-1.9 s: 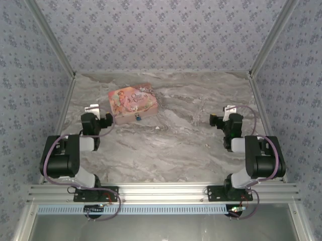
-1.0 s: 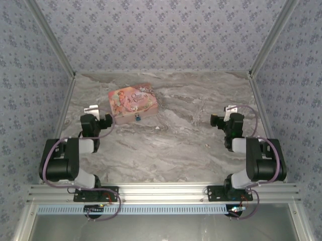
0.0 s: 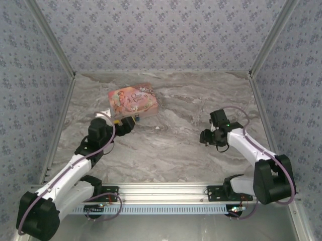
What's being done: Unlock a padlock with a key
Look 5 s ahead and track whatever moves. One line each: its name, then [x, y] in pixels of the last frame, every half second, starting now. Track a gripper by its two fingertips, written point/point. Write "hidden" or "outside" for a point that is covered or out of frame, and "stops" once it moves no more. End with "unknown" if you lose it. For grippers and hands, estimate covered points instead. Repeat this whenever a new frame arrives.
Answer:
small metal key: [207, 146] [207, 146] [207, 146] [207, 146] hidden hidden [175, 107] [174, 106] [173, 107] [167, 114] [161, 124]
robot's left gripper: [117, 121]/[130, 117] [120, 121]/[134, 117] [120, 120]/[133, 116] [119, 120]/[133, 116] [123, 118]/[136, 116] [148, 113]/[159, 121] [165, 105]/[172, 115] [171, 106]/[174, 110] [172, 107]/[172, 107] [166, 114]/[166, 114] [157, 124]/[157, 124]
robot's right gripper: [203, 140]/[213, 142] [204, 147]/[211, 147] [205, 145]/[210, 146] [206, 144]/[206, 144] [200, 137]/[200, 138] [186, 110]/[186, 110] [177, 104]/[177, 105] [175, 104]/[175, 104] [175, 105]/[175, 105] [177, 102]/[182, 110] [173, 130]/[181, 116]

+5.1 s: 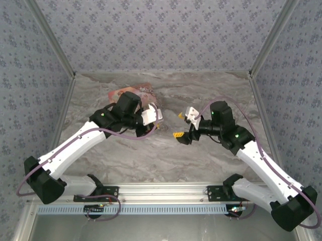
small metal key: [159, 126] [158, 128] [158, 128] [161, 123] [164, 118] [165, 101] [163, 92] [163, 93] [162, 94] [162, 96] [162, 100]
robot's left gripper: [156, 125]/[156, 125] [153, 129]/[153, 129] [153, 129]/[153, 129] [152, 127]/[153, 130] [142, 115]/[149, 125] [151, 90]/[155, 96] [159, 91]/[160, 93] [159, 89]/[160, 92] [158, 89]/[159, 91] [158, 90]/[158, 90] [157, 95]/[157, 95]
robot's right gripper: [174, 134]/[179, 118] [165, 136]/[165, 124] [158, 132]/[158, 125] [159, 128]/[159, 128] [167, 119]/[168, 119] [167, 102]/[168, 102] [165, 95]/[165, 94] [164, 95]/[164, 95] [164, 97]/[164, 96] [163, 97]/[163, 97] [164, 105]/[167, 98]

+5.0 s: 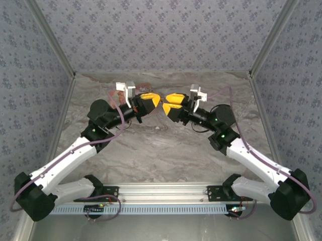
pink illustrated box: [133, 103] [133, 103] [133, 103] [133, 103] [133, 103] [133, 103] [135, 104] [146, 106] [158, 108] stops
small blue padlock: hidden [138, 117] hidden hidden [137, 117] [137, 117] [137, 118] [144, 120] [151, 124] stops
small metal key: [162, 100] [161, 104] [160, 104] [160, 104] [162, 107] [169, 110] [176, 110] [188, 110] [194, 113] [193, 116] [176, 118]
robot's left gripper: [157, 95]/[157, 95] [157, 99]/[157, 99] [157, 99]/[157, 99] [157, 98]/[157, 98] [138, 81]/[151, 84] [137, 87]/[150, 87] [143, 91]/[155, 91] [158, 97]/[170, 99] [172, 101]/[184, 104] [153, 90]/[165, 93] [139, 117]/[149, 118]
robot's right gripper: [164, 105]/[167, 98] [165, 104]/[169, 97] [161, 105]/[163, 102] [161, 105]/[162, 105] [166, 108]/[166, 108] [171, 113]/[172, 113] [177, 115]/[177, 114] [192, 112]/[192, 112] [197, 116]/[198, 116] [195, 119]/[195, 119] [178, 121]/[178, 121]

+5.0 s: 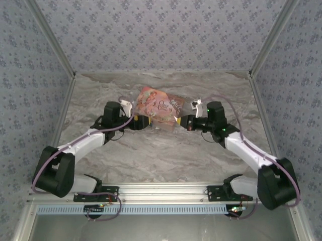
small metal key: [176, 118] [162, 107] [162, 111] [163, 112] [162, 112] [162, 112] [166, 114] [169, 129] [168, 130] [168, 123] [166, 123]
robot's left gripper: [139, 117]/[149, 118] [142, 122]/[151, 121] [146, 124]/[154, 124] [148, 122]/[155, 122] [152, 123]/[158, 123] [154, 122]/[157, 122] [154, 122]/[156, 121] [157, 122]/[159, 120] [159, 119]/[160, 118] stops
robot's right gripper: [178, 121]/[178, 121] [164, 109]/[164, 109] [163, 114]/[163, 114] [163, 114]/[163, 114] [163, 114]/[164, 114] [163, 115]/[163, 115] [166, 115]/[166, 115] [171, 133]/[172, 133] [169, 132]/[170, 132] [169, 125]/[169, 125] [167, 125]/[167, 125]

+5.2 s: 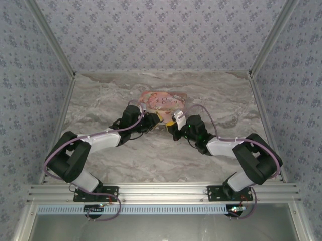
small metal key: [165, 123] [164, 122] [163, 120] [161, 118] [165, 124] [165, 129] [164, 131] stops
robot's left gripper: [159, 120]/[160, 118] [159, 119]/[160, 118] [158, 119]/[159, 117] [157, 117]/[159, 115] [162, 123]/[164, 121] [162, 128]/[167, 122] [158, 131]/[161, 124] [159, 127]/[160, 123] [160, 125]/[160, 124] [158, 126]/[159, 125] [157, 124]/[157, 124]
robot's right gripper: [167, 125]/[167, 125] [166, 124]/[166, 124] [164, 122]/[164, 122] [162, 119]/[162, 119] [166, 126]/[166, 126] [166, 130]/[166, 130] [165, 132]/[165, 132] [163, 131]/[163, 131] [163, 130]/[163, 130] [164, 128]/[169, 128] [175, 122]/[184, 117]

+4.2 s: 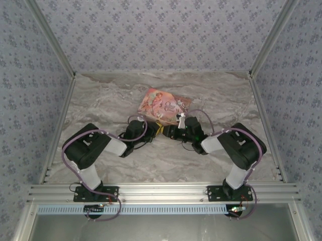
robot's left gripper: [160, 126]/[160, 125] [158, 126]/[158, 126] [156, 124]/[157, 123] [158, 125]/[158, 124] [158, 125]/[159, 124] [158, 125]/[159, 124] [158, 125]/[158, 124] [157, 126]/[158, 125] [157, 133]/[160, 122] [138, 123]/[144, 111] [121, 114]/[132, 103]
robot's right gripper: [161, 130]/[165, 130] [168, 126]/[174, 125] [176, 126]/[186, 117] [169, 137]/[173, 126] [163, 130]/[164, 125] [163, 128]/[163, 127] [163, 127]/[163, 127] [162, 129]/[162, 129] [161, 134]/[161, 134] [162, 135]/[162, 135] [162, 132]/[163, 132]

